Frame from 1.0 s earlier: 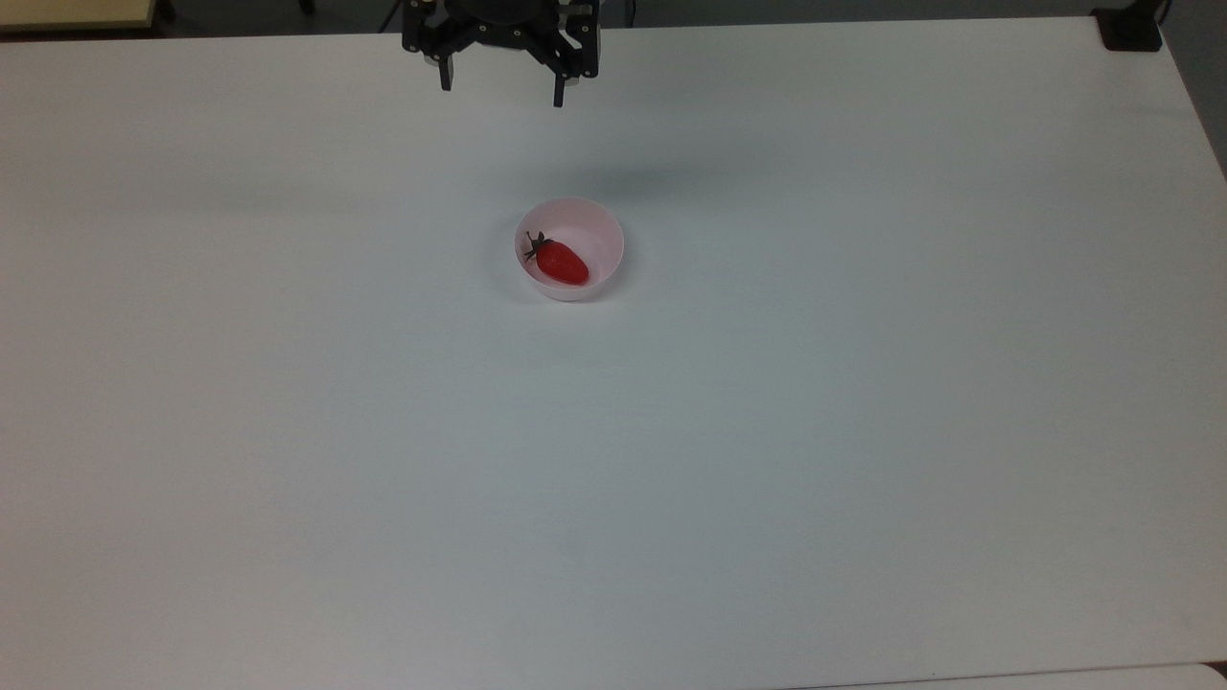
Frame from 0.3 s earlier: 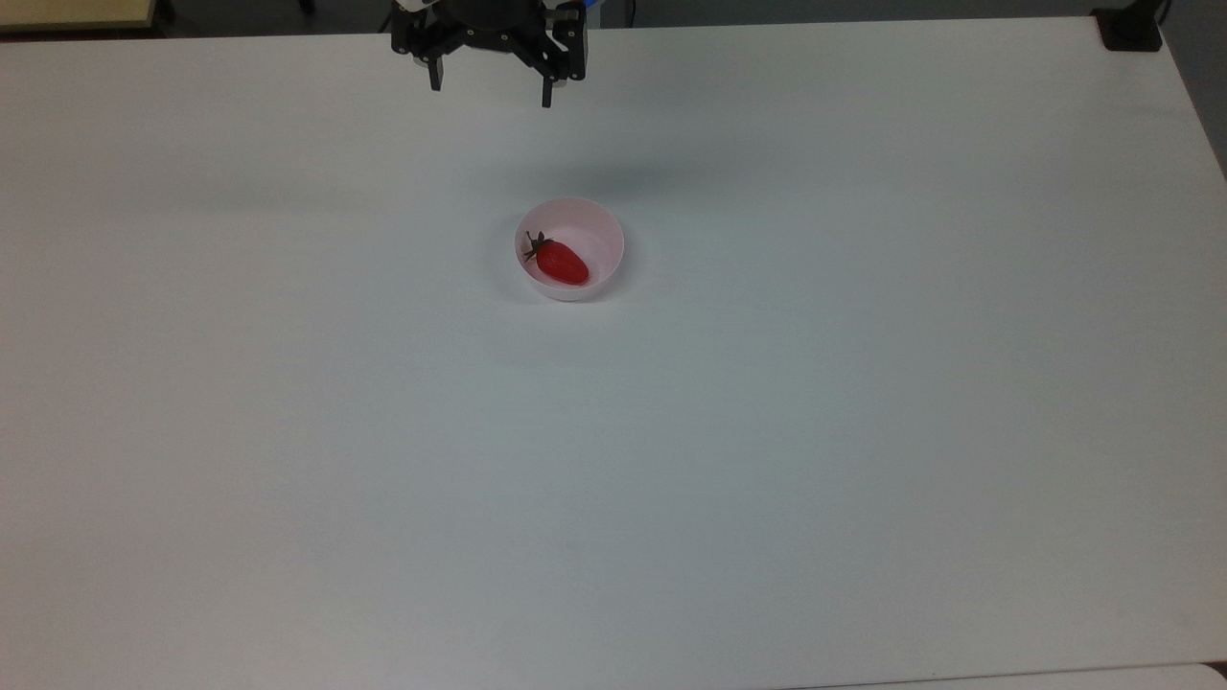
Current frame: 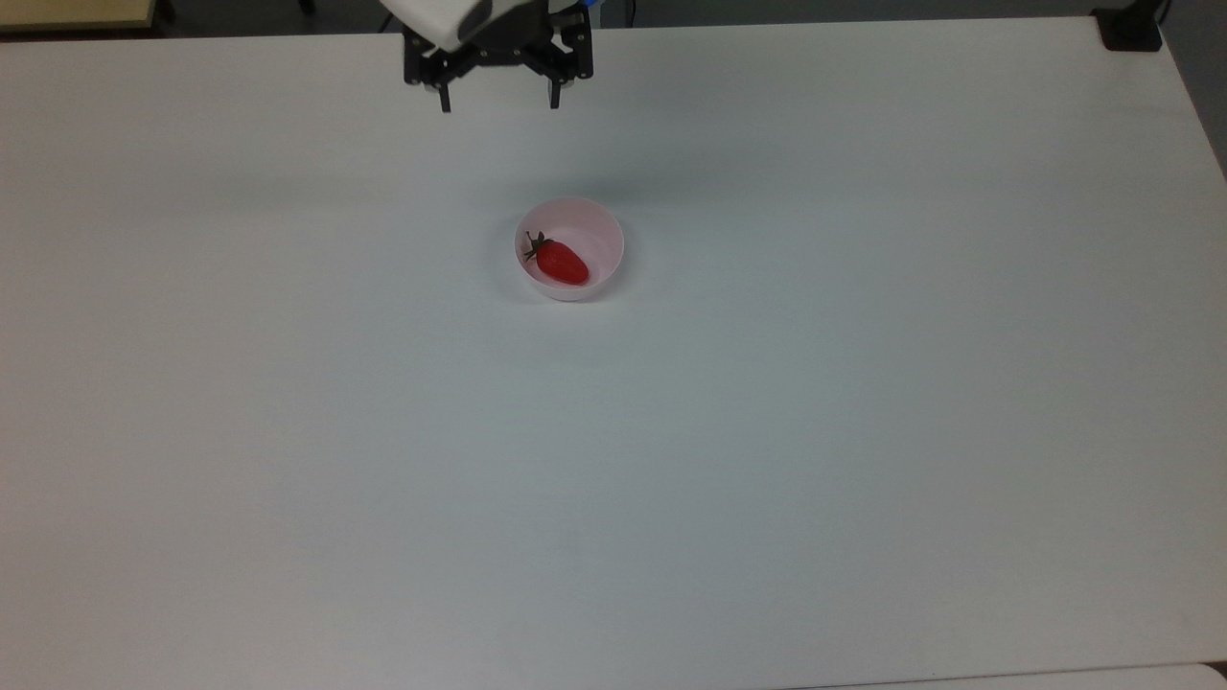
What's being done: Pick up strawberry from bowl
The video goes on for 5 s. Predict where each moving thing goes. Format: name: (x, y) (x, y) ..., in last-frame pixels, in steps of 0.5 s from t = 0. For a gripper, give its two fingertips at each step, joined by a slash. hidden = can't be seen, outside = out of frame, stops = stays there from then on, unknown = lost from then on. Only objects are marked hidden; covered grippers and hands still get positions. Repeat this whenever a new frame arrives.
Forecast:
red strawberry: (558, 261) (558, 261) (558, 261) (558, 261) (558, 261) hidden (557, 255) (489, 252) (361, 263) (255, 305) (234, 314)
gripper: (452, 107)/(550, 107) (517, 189)/(593, 166) (539, 253)/(596, 225) (541, 272)/(593, 240) (541, 273)/(586, 244) (549, 268)/(577, 251) (547, 259)/(577, 245) (514, 235)/(548, 223) (337, 260)/(377, 256) (251, 219)/(345, 219) (357, 100)/(460, 126)

